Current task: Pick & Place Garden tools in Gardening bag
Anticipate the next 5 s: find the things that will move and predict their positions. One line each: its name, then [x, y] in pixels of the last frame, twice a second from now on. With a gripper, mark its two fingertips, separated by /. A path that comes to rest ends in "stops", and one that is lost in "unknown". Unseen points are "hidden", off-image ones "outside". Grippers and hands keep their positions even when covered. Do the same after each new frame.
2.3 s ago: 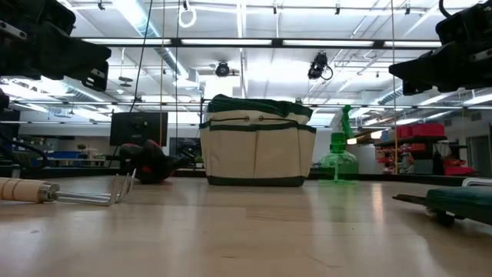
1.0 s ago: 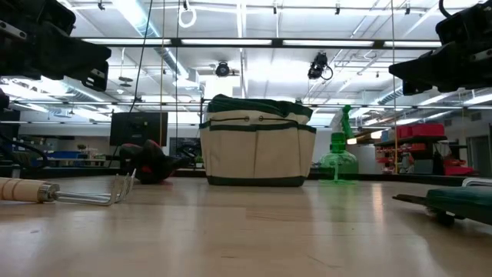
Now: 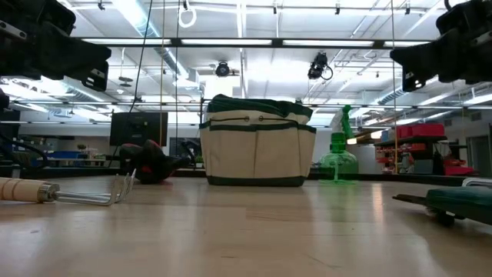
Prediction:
robot's right gripper: [392, 54]/[392, 54] [397, 16]/[397, 17] outside outside outside outside outside outside outside outside outside

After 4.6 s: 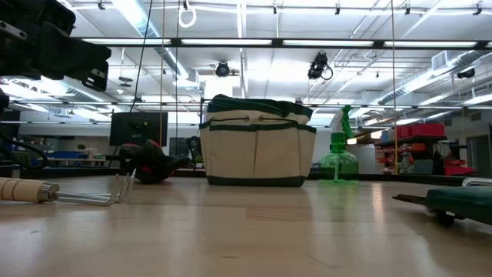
robot's right gripper: outside outside outside outside outside outside outside outside/[428, 8] outside/[459, 41] outside outside

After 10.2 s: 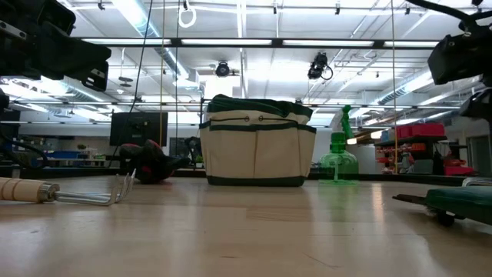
hand rake with wooden handle: [483, 183] [483, 183] [484, 183] [484, 183] [485, 183] [486, 183] [487, 183] [488, 183] [487, 169] [475, 139] [427, 128]
robot's right gripper: outside outside outside outside outside outside outside outside outside outside [440, 140]/[433, 143]

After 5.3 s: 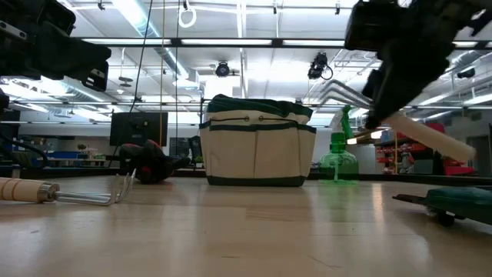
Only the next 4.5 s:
hand rake with wooden handle: [398, 122] [368, 116] [350, 80] [346, 40] [353, 18] [358, 8] [353, 7] [353, 5] [360, 2] hidden
robot's right gripper: [374, 121]/[371, 124] [350, 124]/[348, 127] [336, 74]/[335, 77] [334, 36]/[333, 40] [338, 4]/[337, 9] outside outside outside outside outside

